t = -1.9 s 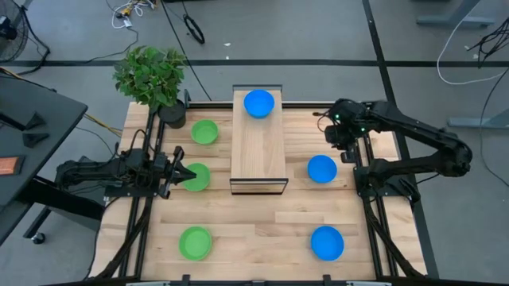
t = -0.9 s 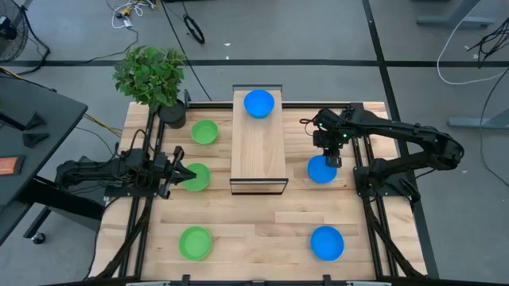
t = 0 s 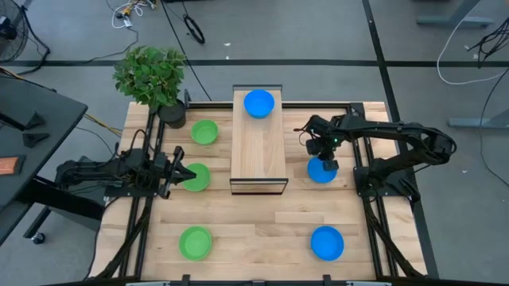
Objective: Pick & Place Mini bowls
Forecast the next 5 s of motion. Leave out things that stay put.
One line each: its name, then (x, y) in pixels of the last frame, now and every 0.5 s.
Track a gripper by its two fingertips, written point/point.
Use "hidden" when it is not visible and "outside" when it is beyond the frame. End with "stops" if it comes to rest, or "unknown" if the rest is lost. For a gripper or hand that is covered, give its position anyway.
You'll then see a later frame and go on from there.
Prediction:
blue mini bowl: (322, 169) (322, 168) (322, 168) (322, 168) (322, 168) (322, 168) (321, 169) (322, 167) (324, 162) (321, 150) (310, 137)
robot's right gripper: (316, 158)/(315, 153) (317, 159)/(316, 154) (316, 158)/(315, 153) (316, 158)/(314, 153) (316, 157)/(314, 152) (315, 156)/(314, 154) (315, 155)/(315, 155) (321, 154)/(321, 154) (322, 148)/(322, 148) (321, 135)/(321, 135) (317, 123)/(317, 123)

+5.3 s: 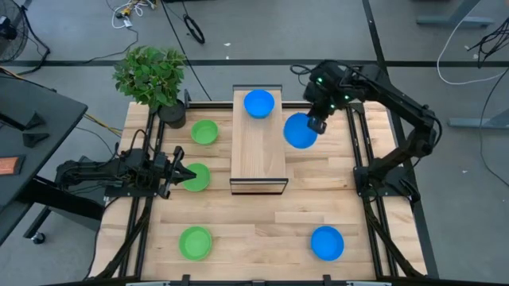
blue mini bowl: (301, 130) (276, 118) (260, 98) (258, 76) (255, 70) (250, 72) (249, 82) (257, 90) (259, 96) (260, 100) (260, 102)
robot's right gripper: (309, 116)/(309, 116) (286, 105)/(286, 105) (272, 93)/(272, 93) (273, 73)/(273, 73) (271, 66)/(271, 66) (263, 71)/(263, 71) (264, 84)/(264, 84) (273, 91)/(273, 91) (273, 95)/(273, 95) stops

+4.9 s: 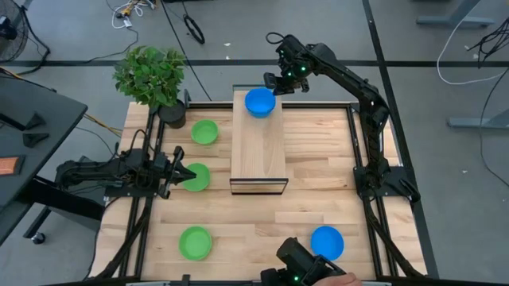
robot's right gripper: (273, 94)/(275, 95) (268, 96)/(270, 96) (266, 123)/(266, 122) (284, 149)/(284, 149) (315, 157)/(315, 156) (320, 173)/(320, 172) (320, 198)/(319, 197) (321, 220)/(321, 218) (324, 229)/(322, 224) (323, 233)/(320, 226) (320, 234)/(316, 226)

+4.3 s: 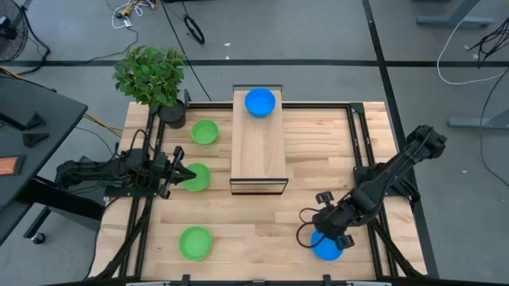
blue mini bowl: (327, 243) (327, 243) (327, 243) (327, 243) (327, 243) (327, 244) (324, 242) (310, 230) (296, 218) (284, 193) (273, 149)
robot's right gripper: (324, 231)/(321, 225) (319, 235)/(315, 227) (323, 231)/(320, 224) (323, 233)/(320, 225) (323, 231)/(321, 224) (323, 232)/(321, 225) (322, 229)/(322, 229) (321, 228)/(321, 228) (310, 217)/(310, 217) (289, 176)/(289, 176) (278, 124)/(278, 124)

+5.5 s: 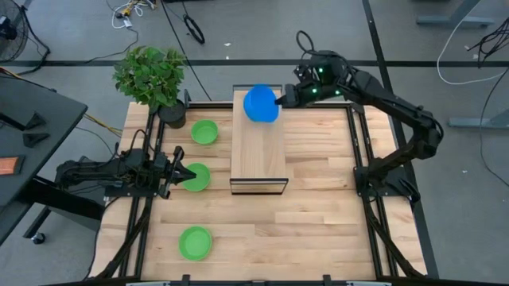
blue mini bowl: (262, 104) (256, 75) (253, 77) (259, 90) (261, 97) (261, 100) stops
robot's right gripper: (275, 102)/(275, 102) (272, 76)/(272, 76) (268, 77)/(268, 77) (273, 90)/(273, 90) (276, 95)/(276, 95) (275, 95)/(276, 95) (273, 93)/(275, 93) (273, 93)/(275, 92) (266, 95)/(267, 94) (280, 105)/(280, 105) (290, 121)/(291, 121)

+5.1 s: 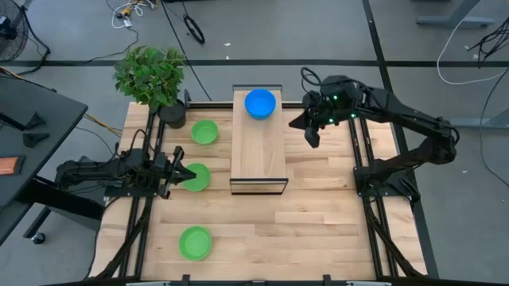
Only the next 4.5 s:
robot's right gripper: (290, 124)/(290, 124) (300, 131)/(300, 130) (324, 130)/(324, 129) (337, 121)/(337, 120) (354, 117)/(354, 117) (359, 112)/(359, 112) (367, 109)/(367, 109) (373, 108)/(373, 107) (383, 114)/(383, 114) (386, 114)/(386, 114)

